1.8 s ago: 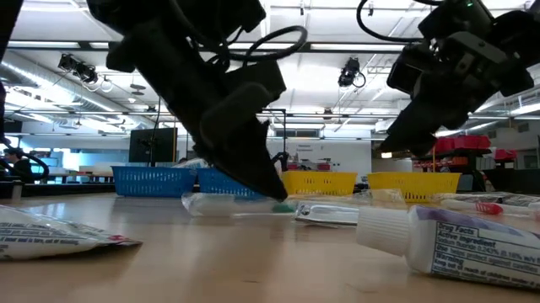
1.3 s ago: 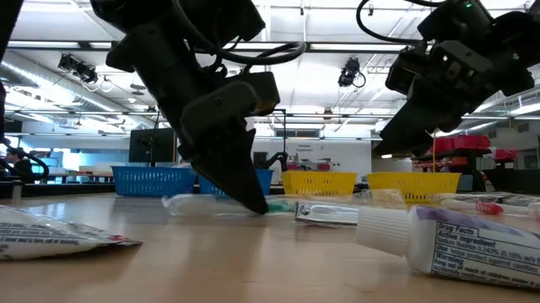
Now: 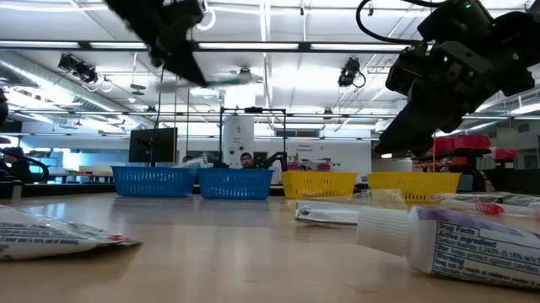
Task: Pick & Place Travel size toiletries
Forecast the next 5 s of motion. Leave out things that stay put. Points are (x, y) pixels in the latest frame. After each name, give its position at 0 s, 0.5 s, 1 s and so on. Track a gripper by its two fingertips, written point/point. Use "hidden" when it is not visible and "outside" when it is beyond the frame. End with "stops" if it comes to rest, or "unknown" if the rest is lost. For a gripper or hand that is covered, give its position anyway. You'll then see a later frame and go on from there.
green and white toothbrush in clear wrapper: (205, 82) (187, 117) (168, 151) (165, 161) (166, 166) stops
robot's left gripper: (206, 89)/(207, 89) (175, 138)/(177, 138) (165, 157)/(166, 157) (164, 174)/(167, 175) (165, 170)/(172, 172) (165, 156)/(172, 157) (166, 126)/(173, 124) (176, 116)/(182, 111) (193, 84)/(195, 73) (205, 86)/(206, 71) (249, 92)/(251, 78)
robot's right gripper: (381, 140)/(377, 151) (373, 136)/(369, 149) (372, 136)/(367, 150) (372, 135)/(367, 150) (372, 136)/(368, 149) (372, 135)/(367, 150) (372, 134)/(367, 151) (373, 133)/(367, 152) (372, 134)/(367, 151) (383, 132)/(371, 149) (408, 124)/(387, 143)

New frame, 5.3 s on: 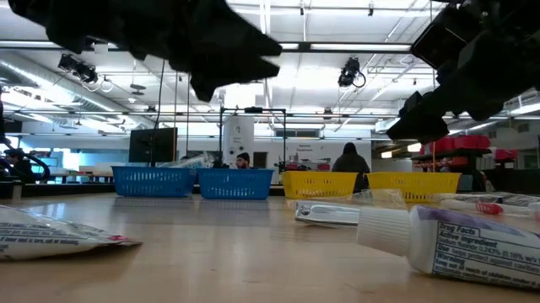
silver nail clipper in clear wrapper: (339, 213) (339, 213) (339, 213) (339, 213) (339, 213) (339, 213) (338, 213) (334, 212) (329, 211) (305, 183) (282, 147)
robot's left gripper: (279, 71)/(282, 51) (269, 61)/(268, 34) (195, 73)/(174, 34) (160, 96)/(126, 62) (198, 97)/(186, 74) (201, 99)/(190, 76) (200, 101)/(189, 79) (200, 101)/(189, 79) (200, 101)/(189, 79) (222, 105)/(230, 87) (244, 137)/(260, 112)
robot's right gripper: (420, 111)/(389, 136) (397, 144)/(368, 163) (365, 134)/(340, 148) (375, 131)/(347, 152) (392, 157)/(354, 170) (398, 179)/(357, 185) (382, 227)/(357, 221) (361, 226)/(356, 224) (356, 219)/(352, 218) (329, 190)/(326, 188) (297, 153)/(296, 151)

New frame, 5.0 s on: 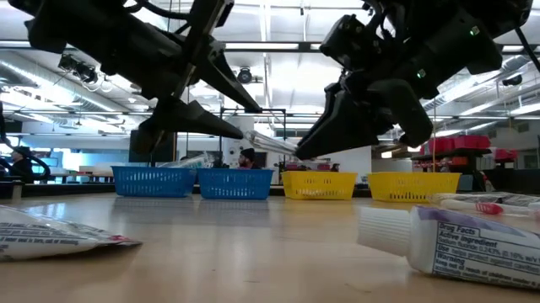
silver nail clipper in clear wrapper: (282, 147) (266, 124) (264, 122) (263, 120) (262, 119) (262, 119) (264, 125) (243, 113) hidden hidden hidden
robot's left gripper: (244, 137)/(260, 112) (244, 138)/(260, 113) (252, 129)/(259, 117) (249, 133)/(262, 113) (259, 127)/(267, 113) (261, 125)/(267, 114) (262, 128)/(267, 119) (249, 120)/(254, 116) (236, 159)/(241, 157) (231, 167)/(238, 166) (237, 159)/(245, 158)
robot's right gripper: (297, 153)/(296, 151) (282, 129)/(282, 128) (281, 127)/(280, 126) (282, 129)/(281, 128) (281, 128)/(280, 127) (281, 129)/(280, 127) (285, 135)/(285, 129) (352, 182)/(354, 176) (346, 182)/(349, 177) stops

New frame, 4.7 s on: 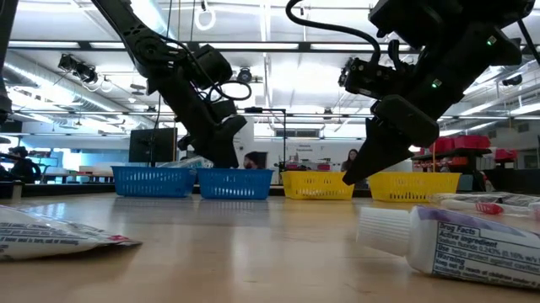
robot's left gripper: (229, 168)/(237, 167) (246, 146)/(253, 144) (258, 121)/(264, 114) (251, 109)/(255, 99) (251, 109)/(257, 100) (250, 109)/(257, 101) (244, 101)/(250, 91) (230, 95)/(234, 82) (233, 97)/(236, 88) (219, 90)/(215, 73) (153, 53)/(125, 11)
robot's right gripper: (346, 182)/(348, 177) (347, 184)/(350, 181) (349, 184)/(352, 185) (351, 186)/(353, 186) (351, 186)/(353, 186) (341, 178)/(346, 181) (329, 162)/(328, 166) (390, 169)/(389, 174) (502, 165)/(513, 167) (467, 138)/(467, 154) (412, 84)/(386, 115)

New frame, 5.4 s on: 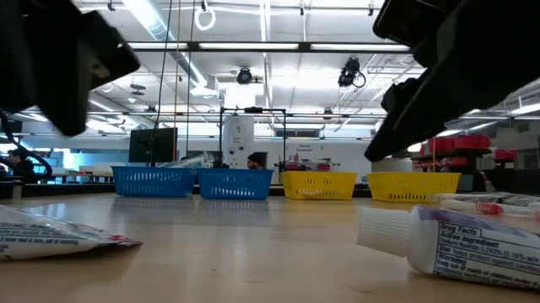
small white toothpaste tube: (40, 234) (40, 234) (40, 234) (102, 209) (239, 155) (298, 137) (302, 140) (308, 148) (314, 157) (350, 151) (338, 135)
robot's left gripper: (68, 129)/(7, 102) (11, 197)/outside outside (24, 253)/outside (238, 165)/(240, 168) (294, 146)/(297, 148) (296, 150)/(300, 153) (297, 152)/(301, 155) (295, 152)/(303, 156) (295, 146)/(305, 150) (300, 146)/(307, 148)
robot's right gripper: (397, 133)/(369, 156) (398, 139)/(368, 161) (395, 134)/(363, 155) (366, 114)/(334, 131) (324, 100)/(301, 110) (309, 143)/(299, 139) (309, 147)/(304, 144) (311, 150)/(307, 148) (326, 165)/(323, 164) (353, 158)/(354, 153) (338, 140)/(341, 139)

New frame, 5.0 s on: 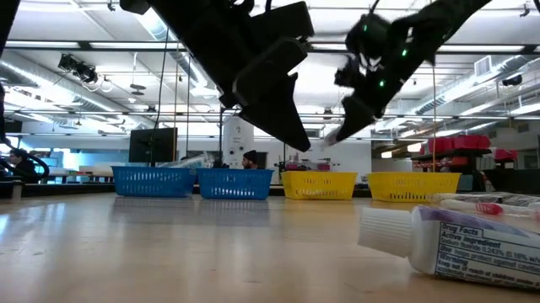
small white toothpaste tube: (338, 135) (332, 157) (325, 167) hidden hidden hidden hidden hidden hidden hidden hidden
robot's left gripper: (300, 146)/(307, 148) (308, 141)/(316, 142) (308, 141)/(316, 142) (308, 141)/(315, 143) (307, 142)/(315, 145) (307, 143)/(315, 145) (307, 144)/(315, 145) (308, 144)/(315, 146) (355, 49)/(360, 35) (356, 46)/(364, 33) (353, 51)/(364, 35)
robot's right gripper: (338, 140)/(341, 139) (338, 164)/(341, 163) (330, 167)/(334, 166) (326, 166)/(331, 167) (318, 160)/(323, 162) (378, 138)/(374, 146) (486, 151)/(478, 160) (538, 119)/(511, 140) outside outside (531, 145)/(529, 149)

